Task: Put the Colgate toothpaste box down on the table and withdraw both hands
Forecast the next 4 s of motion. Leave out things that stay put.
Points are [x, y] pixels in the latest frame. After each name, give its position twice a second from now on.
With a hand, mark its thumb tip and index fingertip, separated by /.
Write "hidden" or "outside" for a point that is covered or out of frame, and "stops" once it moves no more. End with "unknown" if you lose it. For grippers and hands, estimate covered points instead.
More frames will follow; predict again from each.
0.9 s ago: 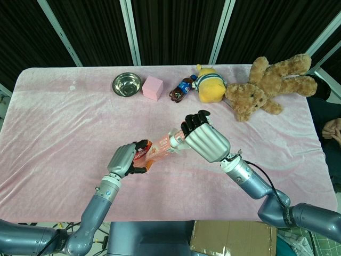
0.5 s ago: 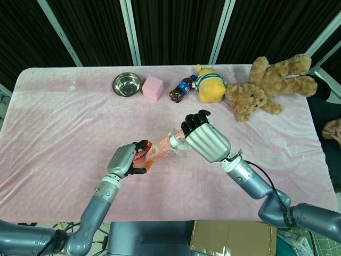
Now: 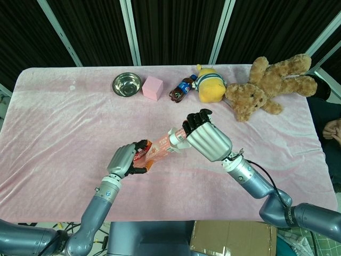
Colgate toothpaste box: [152, 152] [154, 151] [159, 150] [160, 143] [155, 140] [139, 146] [116, 154] [109, 160] [108, 161]
left robot hand: [152, 161]/[151, 142] [154, 160]/[152, 141] [159, 161]/[157, 141] [160, 152]/[158, 132] [155, 149]/[153, 130] [134, 154]/[136, 137] [111, 161]/[114, 145] [100, 170]/[103, 144] [75, 182]/[75, 146]
right robot hand: [192, 134]/[186, 127] [190, 135]/[183, 128] [188, 136]/[180, 126] [185, 134]/[177, 115] [191, 126]/[177, 101] [215, 125]/[204, 99] [239, 145]/[228, 119] [255, 156]/[245, 129] [280, 182]/[278, 149]

